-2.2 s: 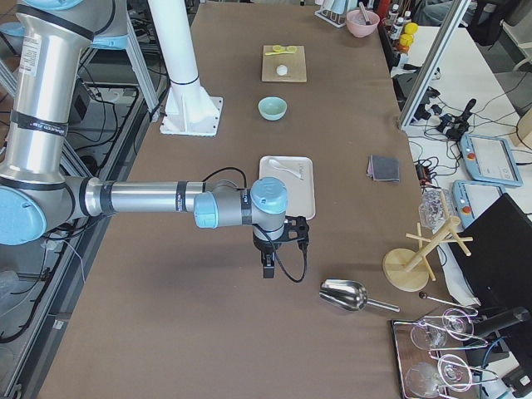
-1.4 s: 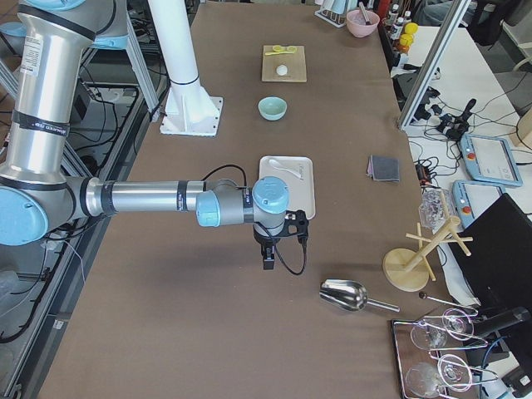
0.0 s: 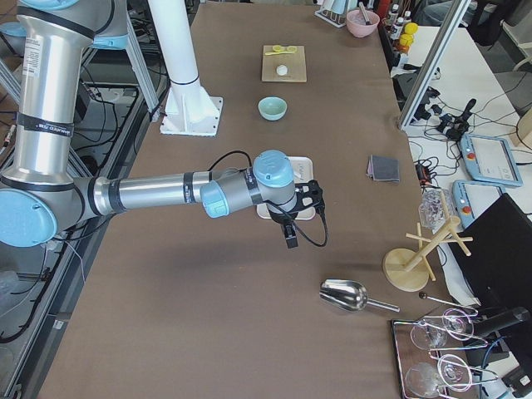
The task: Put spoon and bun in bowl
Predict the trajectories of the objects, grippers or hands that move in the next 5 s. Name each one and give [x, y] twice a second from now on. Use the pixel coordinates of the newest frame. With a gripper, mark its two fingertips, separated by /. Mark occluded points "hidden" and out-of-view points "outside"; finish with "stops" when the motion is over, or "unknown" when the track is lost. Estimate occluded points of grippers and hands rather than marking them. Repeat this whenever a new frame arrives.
white spoon: [284, 169] [284, 169] [284, 169] [284, 169] [284, 169] [284, 169] [283, 152] [283, 122] [283, 108] stops
left gripper: [293, 248]/[292, 242] [296, 220]/[293, 216] [298, 195]/[293, 191] [293, 189]/[287, 185] [288, 182]/[281, 178] [289, 177]/[281, 173] [289, 157]/[281, 154] [288, 128]/[282, 124] [288, 112]/[283, 109] [289, 110]/[285, 108] [295, 122]/[291, 119]
right gripper: outside outside [311, 16]/[313, 14] [310, 16]/[313, 15] [310, 17]/[313, 15] [310, 17]/[313, 16] [309, 18]/[313, 16] [309, 19]/[313, 17] [309, 20]/[312, 18] [306, 23]/[310, 21] [299, 32]/[305, 31]

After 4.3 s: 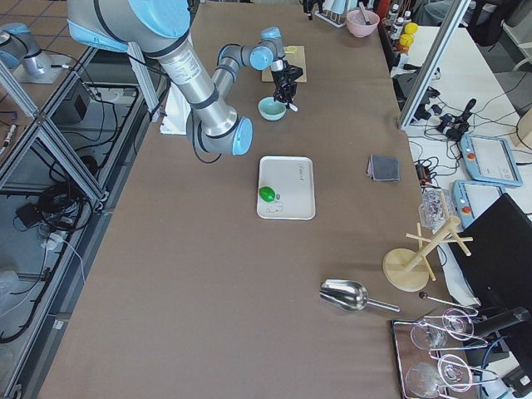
white round bun: hidden hidden hidden hidden hidden hidden [282, 70] [282, 70] [279, 77] [274, 87] [270, 96]
left gripper: [288, 106]/[283, 104] [293, 118]/[289, 115] [299, 130]/[295, 127] [304, 142]/[301, 138] [307, 151]/[304, 146] [309, 160]/[307, 155] [312, 168]/[310, 163] stops
right gripper: [308, 20]/[312, 18] [301, 29]/[306, 28] [294, 38]/[301, 37] [288, 47]/[296, 47] [284, 55]/[293, 53] [281, 63]/[289, 59] [278, 71]/[286, 65] [279, 72]/[285, 67] [276, 79]/[282, 75] [270, 88]/[278, 85] [270, 91]/[278, 88]

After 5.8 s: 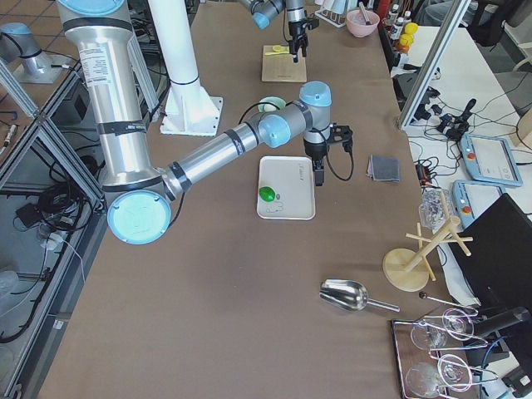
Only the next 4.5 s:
left gripper: [319, 185]/[318, 180] [296, 224]/[295, 218] [272, 262]/[272, 256] [256, 288]/[256, 282] [257, 285]/[258, 278] [258, 281]/[259, 275] stops

